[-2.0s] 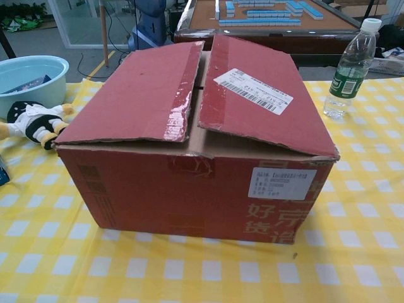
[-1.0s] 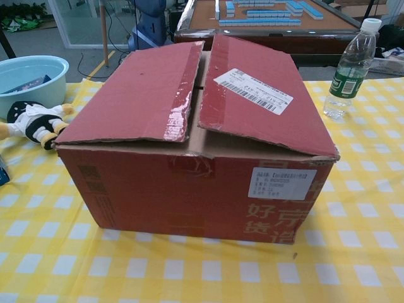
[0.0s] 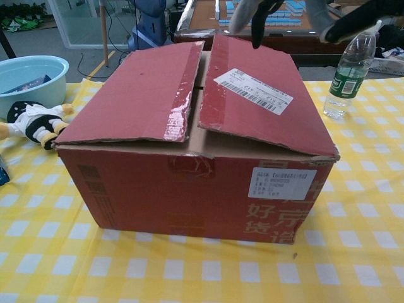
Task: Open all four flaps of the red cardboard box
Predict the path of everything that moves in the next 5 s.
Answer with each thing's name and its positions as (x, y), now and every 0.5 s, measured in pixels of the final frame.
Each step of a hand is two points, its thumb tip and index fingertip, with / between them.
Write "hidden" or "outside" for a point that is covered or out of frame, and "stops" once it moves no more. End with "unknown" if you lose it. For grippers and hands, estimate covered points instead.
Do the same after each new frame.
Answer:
red cardboard box: (197, 139) (197, 139) (197, 139) (197, 139) (197, 138) (198, 135) (203, 132) (212, 129) (210, 134) (201, 141) (203, 141)
right robot hand: (311, 1)/(234, 32) (222, 30)/(175, 73) (206, 42)/(172, 85) (212, 51)/(191, 98) (226, 29)/(205, 79) (261, 0)/(233, 31) (297, 0)/(268, 3) outside outside outside outside

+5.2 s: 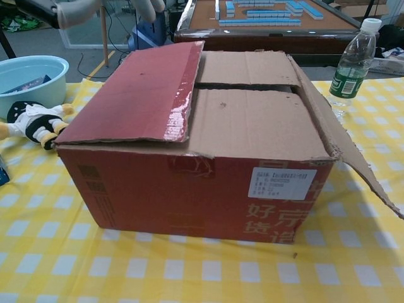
red cardboard box: (203, 141) (203, 141) (203, 141) (202, 141) (201, 140) (196, 135) (192, 132) (198, 145) stops
left robot hand: (98, 2)/(151, 20) (171, 41)/(205, 69) (190, 67)/(213, 93) (184, 74)/(195, 102) (172, 41)/(178, 75) outside outside outside (28, 13)/(43, 10) (1, 19)/(13, 14) outside
right robot hand: outside outside outside outside outside outside outside outside outside (352, 51)/(308, 10) (298, 77)/(254, 29)

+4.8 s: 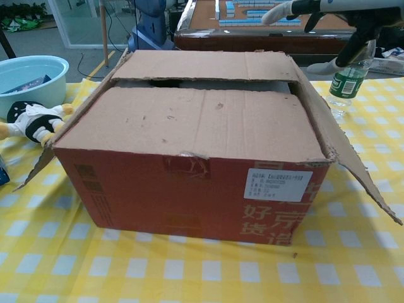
red cardboard box: (198, 145) (198, 145) (198, 145) (198, 133) (198, 126) (198, 129) (198, 145) stops
right robot hand: (309, 69)/(263, 21) (281, 88)/(240, 41) (272, 83)/(234, 35) (272, 35)/(249, 0) outside outside outside (335, 20)/(289, 18) (313, 46)/(269, 71) (300, 59)/(264, 89) (297, 61)/(266, 92)

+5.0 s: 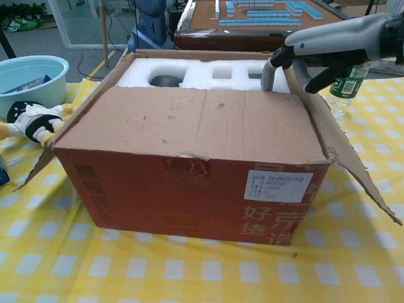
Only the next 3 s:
red cardboard box: (198, 145) (198, 143) (198, 130) (197, 119) (198, 120) (195, 166) (194, 175)
right robot hand: (297, 61)/(266, 92) (320, 30)/(275, 67) (359, 1)/(292, 27) (360, 3)/(309, 25) (376, 32)/(322, 54) (381, 19)/(311, 83) (400, 39)/(368, 62)

